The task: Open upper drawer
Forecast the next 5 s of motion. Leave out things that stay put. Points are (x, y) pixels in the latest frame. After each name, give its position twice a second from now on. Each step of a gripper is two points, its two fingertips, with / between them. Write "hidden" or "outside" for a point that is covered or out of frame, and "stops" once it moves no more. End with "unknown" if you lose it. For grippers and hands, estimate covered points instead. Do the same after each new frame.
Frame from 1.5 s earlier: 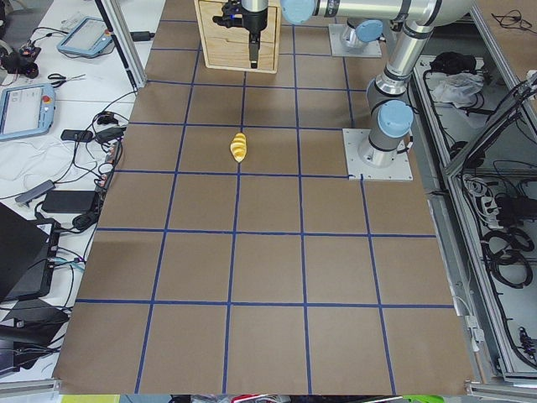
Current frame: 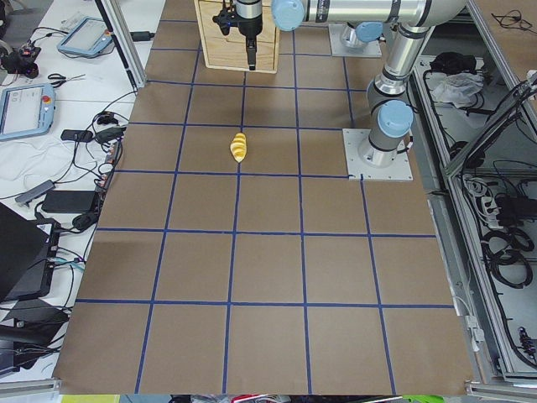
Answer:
robot's left gripper: (253, 70)/(252, 53) (246, 62)/(242, 43) (241, 45)/(236, 25) (242, 39)/(237, 18) (241, 40)/(237, 19) (241, 42)/(237, 21) (241, 45)/(238, 24) (241, 48)/(238, 28) (239, 53)/(237, 33) (239, 54)/(239, 35) (239, 58)/(239, 40)

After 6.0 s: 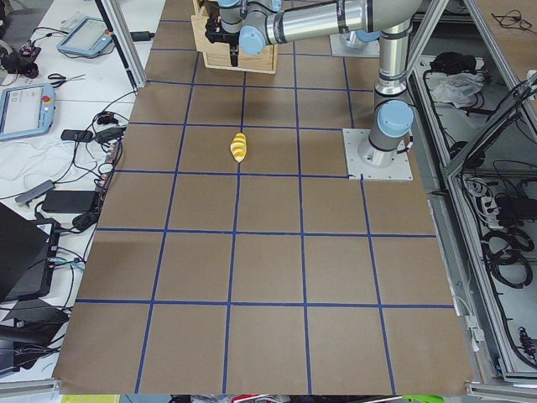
robot's left gripper: (235, 67)/(234, 48) (233, 72)/(232, 53) (232, 75)/(231, 56) (231, 77)/(230, 57) (230, 78)/(229, 59) (232, 76)/(231, 57) (233, 77)/(232, 58) (236, 78)/(234, 58) (237, 75)/(236, 55) (239, 70)/(237, 49) (241, 70)/(241, 49)

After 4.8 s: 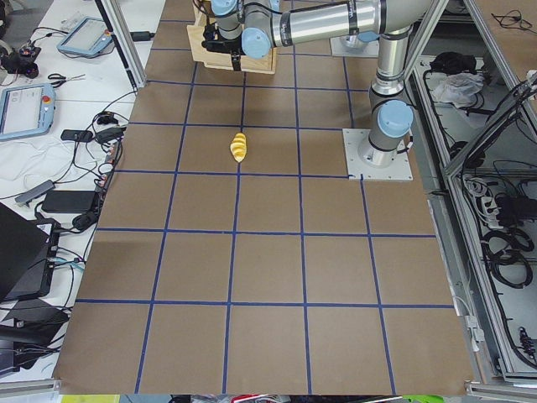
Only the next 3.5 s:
robot's left gripper: (240, 68)/(239, 47) (244, 75)/(244, 55) (254, 70)/(255, 53) (256, 70)/(258, 54) (256, 70)/(258, 54) (255, 70)/(257, 53) stops

